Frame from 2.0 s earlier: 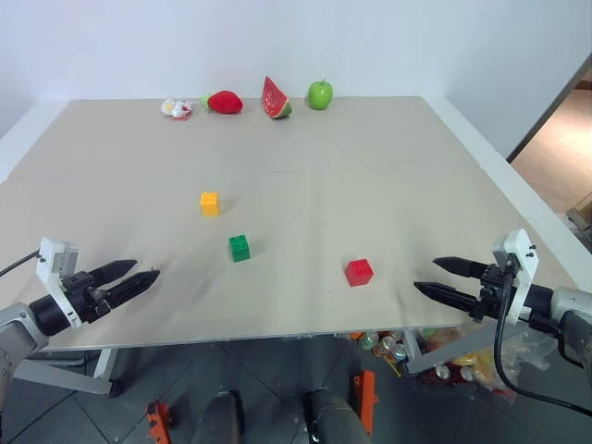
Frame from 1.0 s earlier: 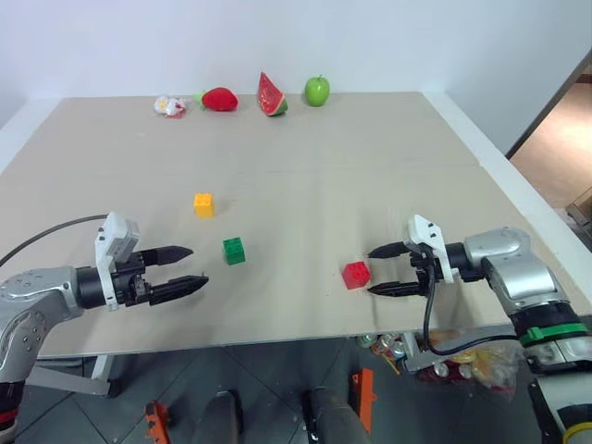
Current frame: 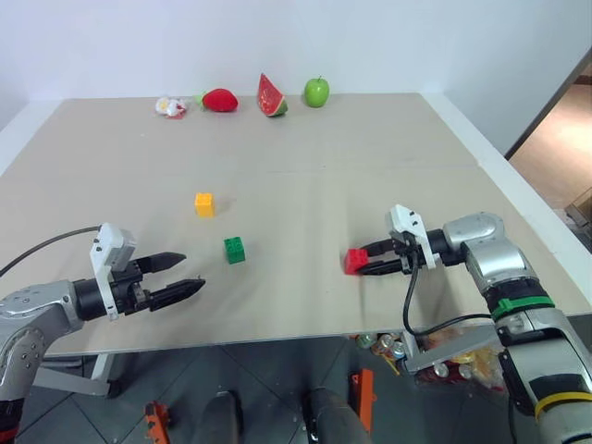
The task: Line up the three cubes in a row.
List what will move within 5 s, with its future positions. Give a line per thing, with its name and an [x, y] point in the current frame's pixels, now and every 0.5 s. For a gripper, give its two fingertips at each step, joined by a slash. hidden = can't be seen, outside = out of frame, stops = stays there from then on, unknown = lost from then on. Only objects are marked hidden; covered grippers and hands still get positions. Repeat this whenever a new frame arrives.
green cube: [235, 250] [235, 250] [235, 250] [235, 250] [237, 249] [237, 251] [263, 248] [303, 258] [298, 257] stops
left gripper: [186, 256]/[205, 281] [186, 258]/[205, 281] [184, 258]/[204, 281] [188, 257]/[207, 279] [225, 245]/[238, 271] [239, 242]/[253, 265] [264, 241]/[274, 258] [303, 249]/[312, 271] [299, 247]/[307, 269] stops
right gripper: [356, 251]/[356, 271] [353, 245]/[353, 266] [362, 238]/[364, 264] [388, 207]/[394, 247] [352, 222]/[361, 270] [351, 233]/[351, 278] [359, 226]/[356, 268] [413, 220]/[400, 257] [405, 214]/[393, 250] [399, 210]/[387, 246] [399, 209]/[387, 245]

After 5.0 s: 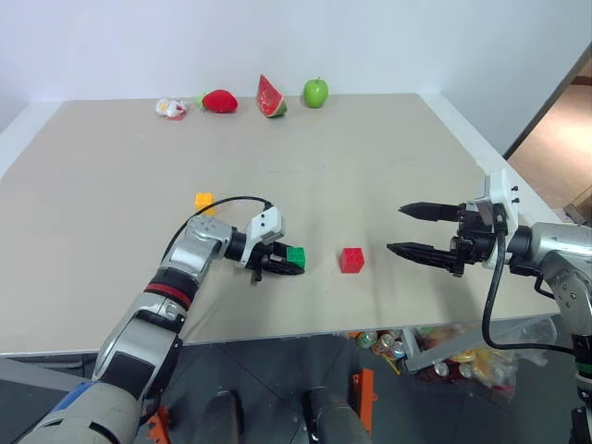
yellow cube: [204, 204] [197, 205] [196, 205] [197, 205] [199, 205] [201, 204] [203, 204] [205, 217] [208, 244] [220, 258] [232, 259]
left gripper: [297, 250]/[305, 271] [271, 256]/[276, 289] [200, 239]/[217, 266] [180, 225]/[206, 243] [186, 215]/[213, 229] [191, 205]/[221, 215] [197, 202]/[222, 207] [200, 211]/[222, 218] [212, 236]/[228, 250] [237, 253]/[240, 268] [248, 255]/[250, 271]
right gripper: [399, 209]/[387, 245] [399, 211]/[387, 247] [359, 192]/[347, 231] [328, 182]/[313, 220] [319, 178]/[303, 216] [310, 174]/[292, 212] [310, 173]/[292, 210] [323, 178]/[305, 215] [345, 192]/[330, 229] [358, 203]/[345, 241] [370, 213]/[360, 253]

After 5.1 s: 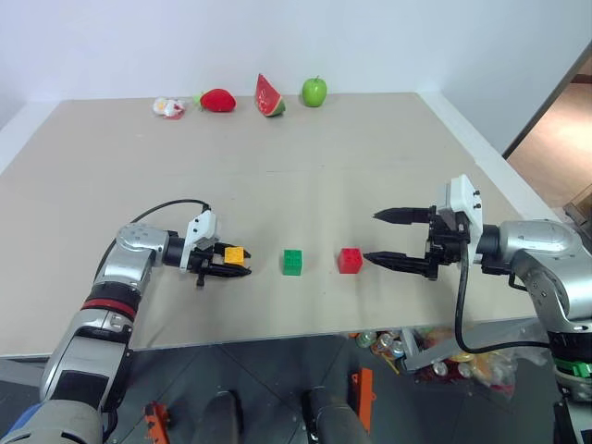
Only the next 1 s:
left gripper: [251, 255]/[252, 272] [253, 249]/[255, 280] [213, 253]/[216, 288]

